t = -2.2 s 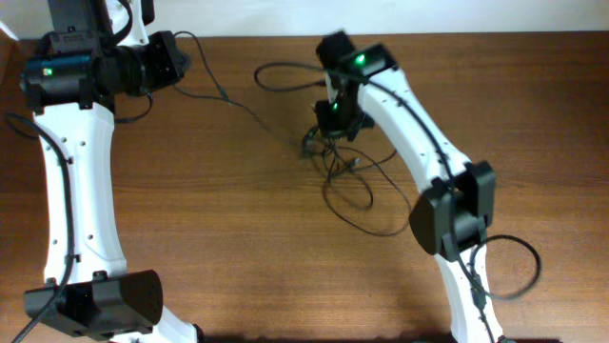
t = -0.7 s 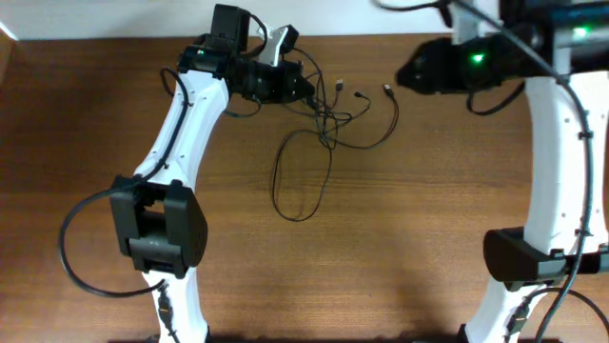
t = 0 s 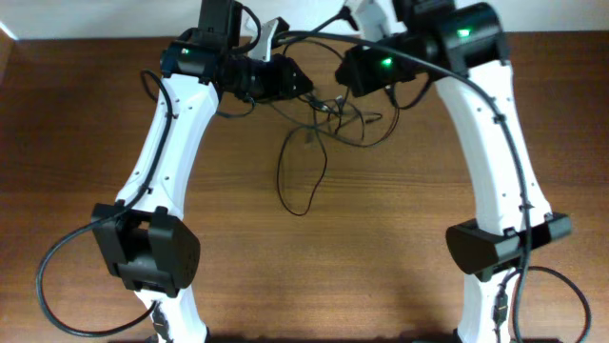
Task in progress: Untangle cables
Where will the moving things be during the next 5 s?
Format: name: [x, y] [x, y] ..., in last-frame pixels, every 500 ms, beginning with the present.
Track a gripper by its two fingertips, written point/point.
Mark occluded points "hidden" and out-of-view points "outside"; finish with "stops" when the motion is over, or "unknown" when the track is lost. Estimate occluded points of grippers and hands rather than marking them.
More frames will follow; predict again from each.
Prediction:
thick black cable: [330, 112] [376, 133] [377, 127] [380, 113] [324, 94] [260, 91] [211, 88] [207, 78] [217, 74] [219, 72] [157, 110]
thin black cable: [343, 114] [344, 170] [340, 166] [328, 158] [295, 139] [265, 129] [221, 119] [226, 110] [244, 110] [385, 88] [470, 124]
long black USB cable: [328, 151] [319, 162] [318, 160] [317, 156] [312, 145] [306, 140] [285, 143] [281, 143] [290, 138] [354, 129] [395, 162]
robot's left gripper: [303, 90]/[314, 87] [218, 86]/[261, 90] [399, 142]/[414, 165] [382, 120]/[382, 120] [349, 60]/[349, 60] outside [207, 7]/[207, 7] [199, 3]/[199, 3] outside [112, 43]/[112, 43] [91, 18]/[91, 18]
robot's right gripper: [339, 77]/[339, 77] [435, 71]/[435, 71] [427, 71]/[427, 71] [450, 65]/[450, 65] [512, 63]/[512, 63] [355, 76]/[382, 73] [268, 102]/[292, 90] [236, 107]/[254, 99] [251, 106]/[252, 106] [466, 84]/[466, 84] [500, 93]/[500, 93]

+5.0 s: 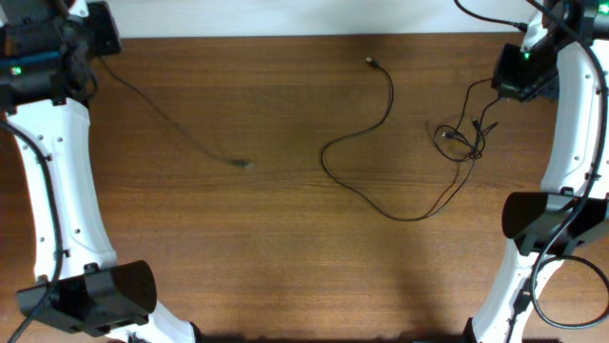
thick black cable: [157, 110] [74, 129] [75, 160] [76, 192] [76, 205] [76, 205] [76, 205] [73, 204] [65, 201] [56, 205] [47, 208]
robot's left gripper: [91, 18]/[91, 18] [35, 56]/[35, 56] outside/[1, 107] [115, 129]/[142, 119] [87, 136]/[115, 123] [91, 137]/[108, 129] [67, 120]/[67, 120] [103, 242]/[104, 239] [110, 196]/[140, 170] [126, 178]/[163, 161] [73, 231]/[105, 199]
robot's right gripper: [500, 93]/[500, 93] [478, 107]/[478, 107] [475, 108]/[475, 108] [474, 107]/[475, 107] [474, 108]/[474, 108] stops

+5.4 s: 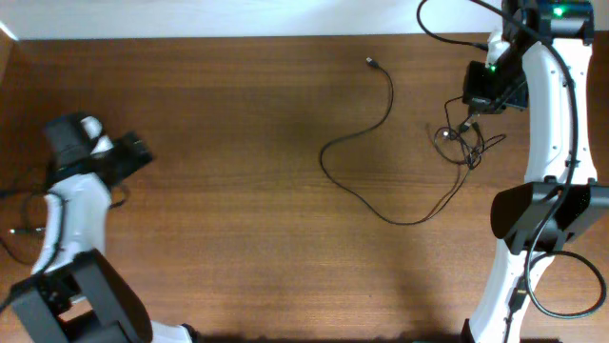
thin black cable: [466, 133] [427, 106] [410, 97] [436, 102] [438, 111] [398, 119] [369, 95] [200, 100] [52, 116] [65, 117] [65, 114]
long black USB cable: [395, 164] [379, 157] [373, 154] [341, 151] [312, 148] stops
robot's left gripper: [103, 177]/[141, 152] [301, 112]/[337, 126] [364, 130]/[388, 150] [280, 142]/[280, 142] [289, 118]/[325, 132] [391, 102]/[413, 136] [397, 91]/[397, 91] [153, 16]/[153, 16] [6, 127]/[45, 100] [148, 75]/[193, 67] [284, 134]/[322, 140]
robot's right gripper: [469, 111]/[470, 111] [426, 66]/[426, 66] [434, 61]/[434, 61] [515, 50]/[516, 50] [446, 73]/[446, 73] [424, 79]/[424, 79] [417, 78]/[438, 79] [416, 77]/[468, 79] [410, 92]/[460, 95] stops

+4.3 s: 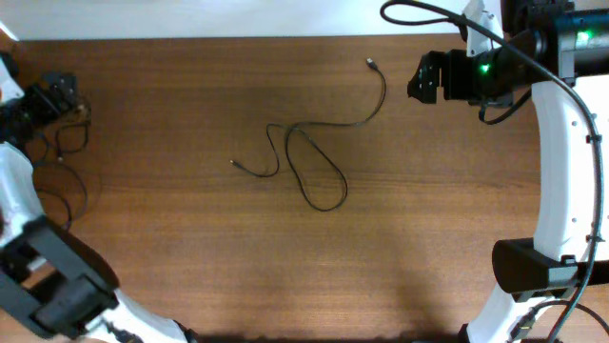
long black USB cable: [312, 148] [312, 148] [312, 148] [310, 126] [267, 91] [167, 87] [136, 80] stops
robot's left gripper: [42, 95]/[76, 75] [280, 127]/[320, 133] [274, 136]/[310, 142] [316, 147]/[316, 147] outside [103, 42]/[124, 44] [44, 11]/[108, 13] [69, 71]/[134, 71] stops
robot's right gripper: [410, 90]/[459, 93] [413, 91]/[463, 93] [406, 93]/[453, 97] [406, 94]/[454, 98] [406, 98]/[454, 101] [406, 99]/[454, 102] [404, 99]/[451, 102] [445, 114]/[505, 107] [465, 66]/[533, 60] [447, 195]/[501, 188] [434, 210]/[483, 204]

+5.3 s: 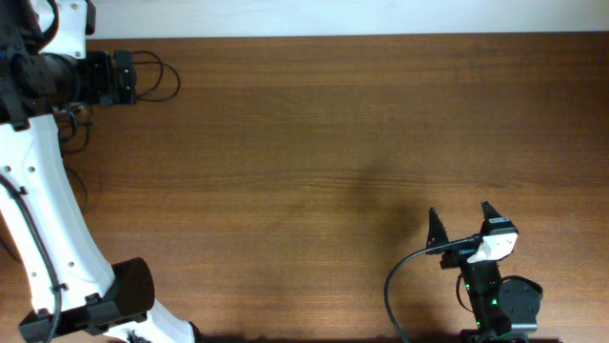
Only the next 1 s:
robot's left gripper: [71, 75]/[136, 75] [73, 175]/[145, 172] [162, 208]/[213, 213]

